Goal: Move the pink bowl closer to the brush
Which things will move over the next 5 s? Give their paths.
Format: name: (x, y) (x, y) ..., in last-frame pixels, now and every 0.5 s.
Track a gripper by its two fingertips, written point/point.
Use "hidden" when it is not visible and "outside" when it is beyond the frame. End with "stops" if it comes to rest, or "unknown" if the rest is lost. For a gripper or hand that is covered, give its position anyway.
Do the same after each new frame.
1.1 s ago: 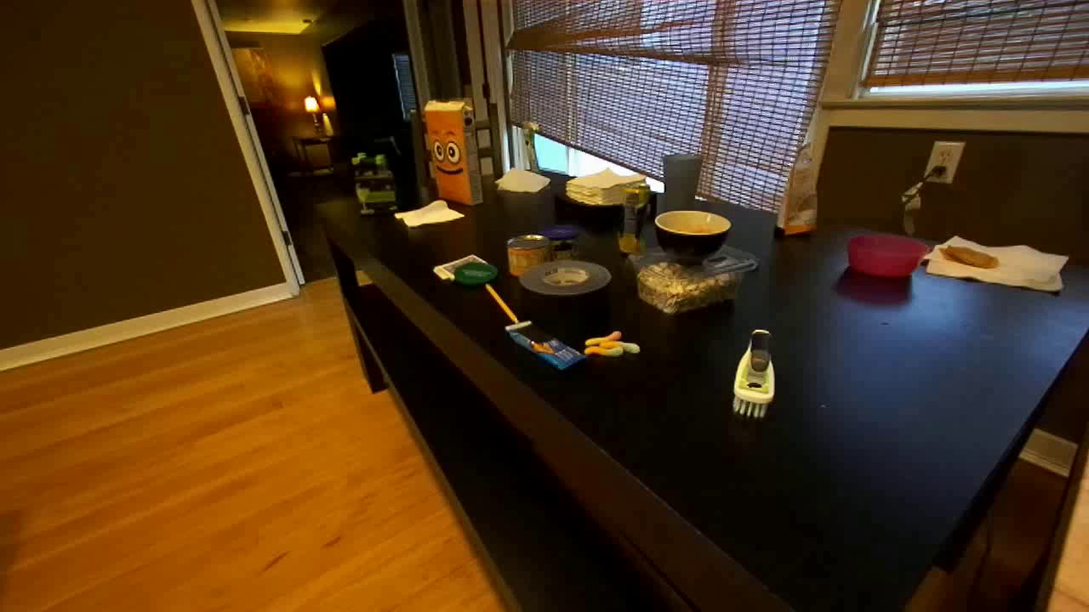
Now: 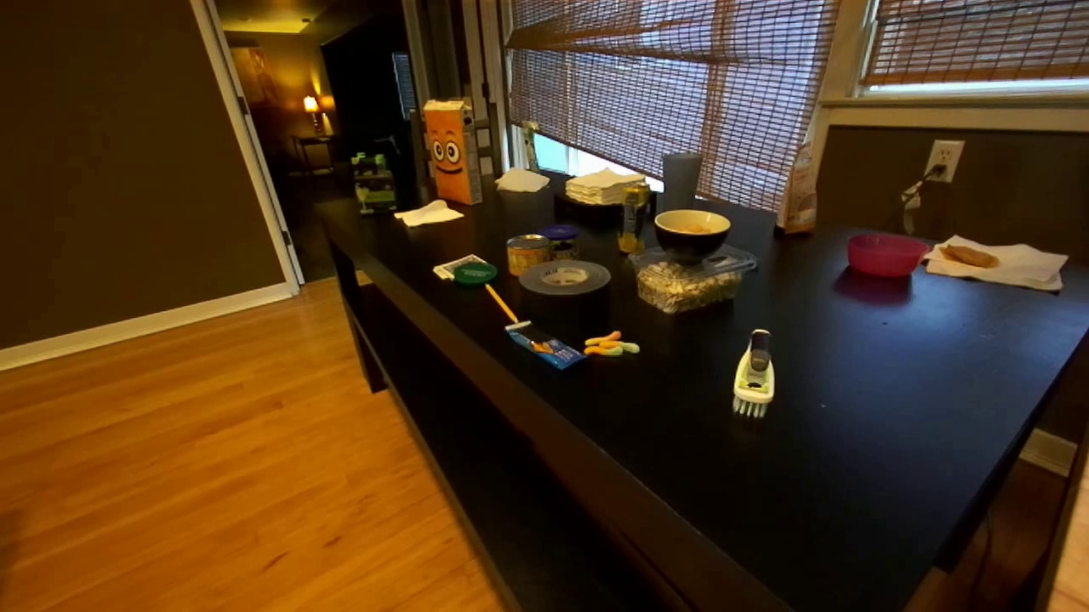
pink bowl: (887, 255) (887, 255) (887, 255) (887, 255) (887, 255) (887, 255) (887, 255) (887, 255) (888, 255) (908, 258) (923, 259)
gripper: outside (880, 67)/(827, 72) (895, 135)/(839, 142) (898, 147)/(841, 154) (887, 152)/(828, 156) (875, 173)/(819, 178) (892, 192)/(836, 200) (884, 219)/(832, 226) (868, 243)/(845, 246) (871, 252)/(869, 253) (896, 247)/(894, 247)

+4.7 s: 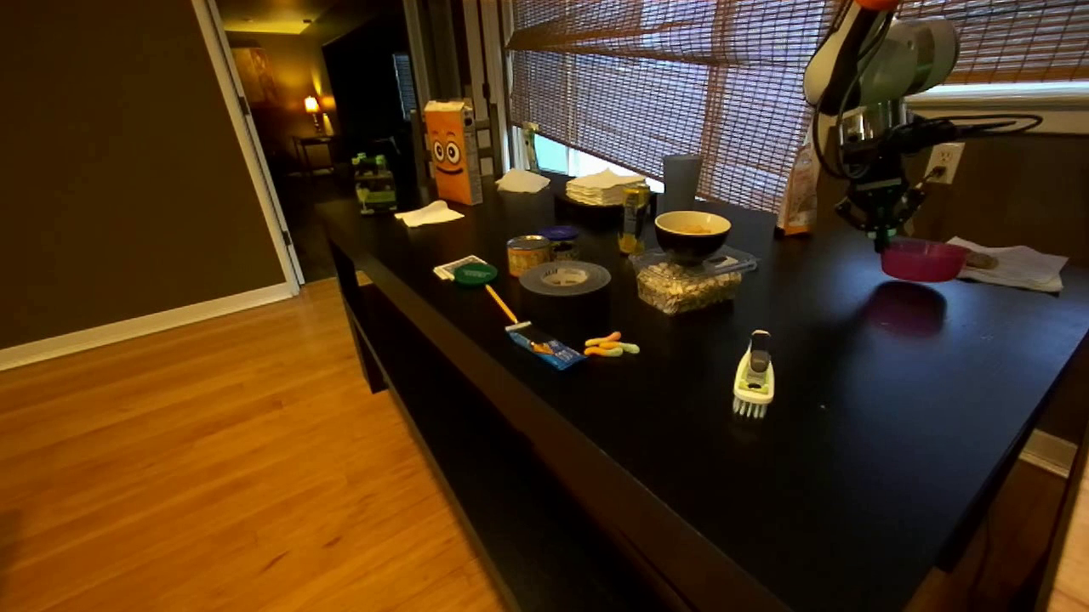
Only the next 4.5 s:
pink bowl: (924, 260) (922, 258) (901, 265) (890, 279) (896, 304) (878, 318) (830, 310) (806, 303) (797, 307) (792, 311)
gripper: (885, 252)/(883, 252) (882, 245)/(880, 245) (844, 254)/(842, 254) (844, 254)/(842, 254) (857, 285)/(855, 285) (836, 293)/(833, 293) (788, 286)/(786, 286) (767, 290)/(766, 291) (759, 302)/(756, 303) (774, 290)/(744, 300)

